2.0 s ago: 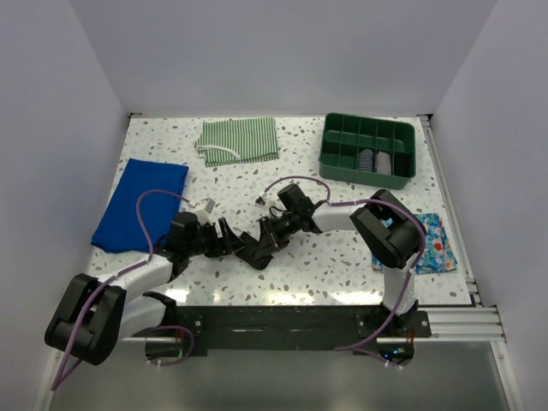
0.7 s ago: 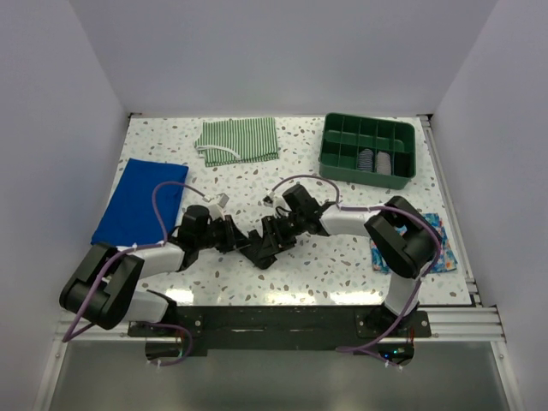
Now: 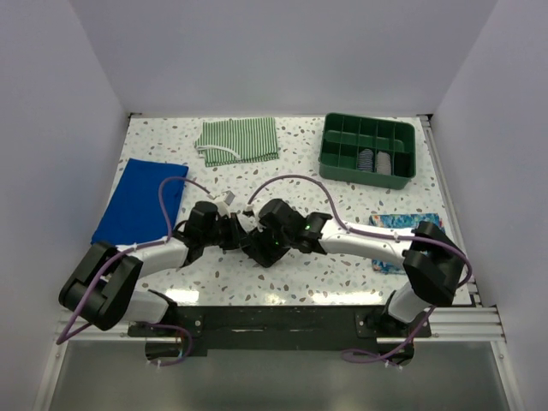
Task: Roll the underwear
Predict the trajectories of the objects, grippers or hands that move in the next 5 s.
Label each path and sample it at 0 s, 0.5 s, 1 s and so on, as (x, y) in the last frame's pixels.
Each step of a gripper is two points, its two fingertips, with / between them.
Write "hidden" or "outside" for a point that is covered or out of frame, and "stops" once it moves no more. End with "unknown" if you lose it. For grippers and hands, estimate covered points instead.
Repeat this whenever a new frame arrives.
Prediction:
black underwear: (261, 249) (259, 252) (259, 251) (259, 251) (259, 250) (256, 247) (252, 244) stops
robot's left gripper: (251, 241)/(253, 241) (251, 241)/(253, 241) (251, 241)/(252, 241) (251, 241)/(252, 241) (251, 241)/(252, 241) (239, 238)/(250, 236) (232, 237)/(247, 235) (228, 237)/(244, 235) (232, 239)/(247, 237) (238, 238)/(245, 237) (239, 237)/(244, 236)
robot's right gripper: (259, 258)/(270, 247) (259, 262)/(269, 249) (257, 259)/(268, 245) (257, 262)/(268, 249) (261, 257)/(263, 255) (257, 255)/(259, 253) (250, 252)/(252, 251) stops

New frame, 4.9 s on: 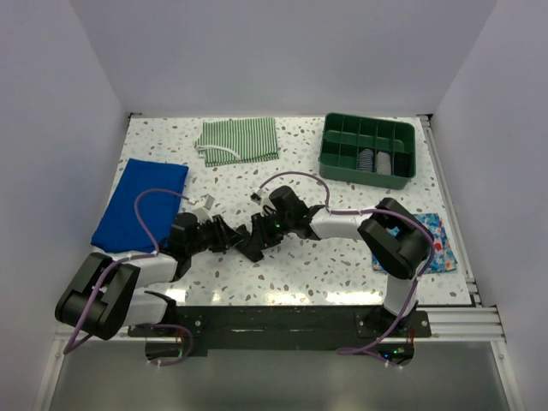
black underwear: (250, 244) (248, 241) (245, 241) (242, 241) (242, 241) (247, 239) (260, 235) (279, 219) (306, 184) (340, 152) (348, 156)
robot's left gripper: (239, 237)/(244, 236) (238, 234)/(243, 233) (240, 232)/(246, 231) (241, 231)/(247, 230) (241, 231)/(247, 230) (241, 231)/(246, 230) (223, 227)/(244, 221) (219, 225)/(240, 218) (221, 229)/(242, 223) (225, 232)/(245, 226) (226, 234)/(246, 228)
robot's right gripper: (249, 252)/(253, 250) (257, 265)/(273, 252) (251, 253)/(266, 235) (248, 256)/(260, 237) (250, 253)/(260, 236) (255, 246)/(259, 240) (269, 245)/(274, 240) (288, 227)/(294, 224) (309, 193)/(316, 191) (344, 154)/(352, 154) (358, 156)/(365, 156)

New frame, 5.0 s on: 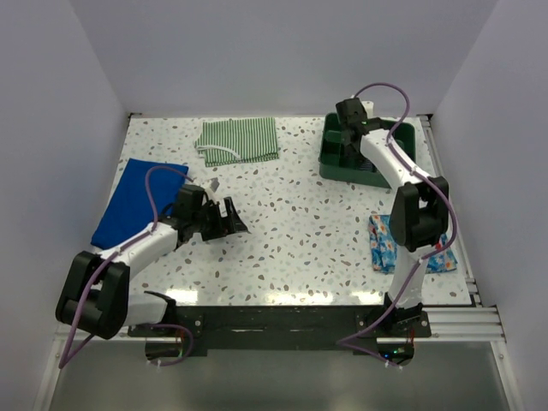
robot's right gripper: (358, 156)/(365, 156) (353, 158)/(360, 158) (346, 163)/(353, 163) (344, 164)/(350, 162) (343, 165)/(350, 165) (342, 167)/(349, 167) (339, 169)/(347, 169) (336, 164)/(351, 164) (351, 144)/(351, 144) (344, 158)/(344, 158) (344, 148)/(344, 148)

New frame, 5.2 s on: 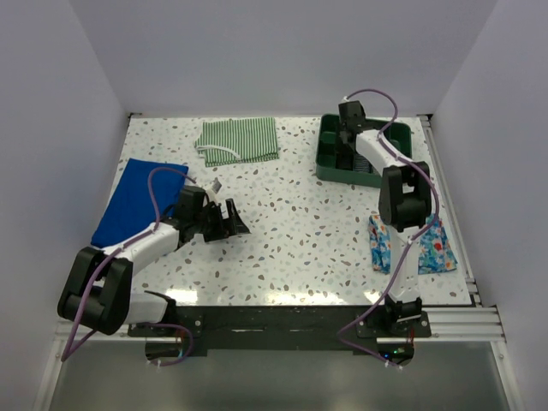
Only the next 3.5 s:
robot's left gripper: (229, 235)/(248, 230) (228, 232)/(248, 228) (226, 228)/(247, 224) (222, 225)/(244, 222) (216, 218)/(239, 215) (200, 199)/(227, 195) (183, 178)/(214, 176) (185, 162)/(216, 161)
robot's right gripper: (343, 151)/(343, 151) (345, 147)/(345, 147) (348, 155)/(349, 155) (345, 166)/(346, 166) (342, 158)/(355, 159) (350, 160)/(379, 163) (361, 186)/(391, 191) (369, 202)/(399, 208)

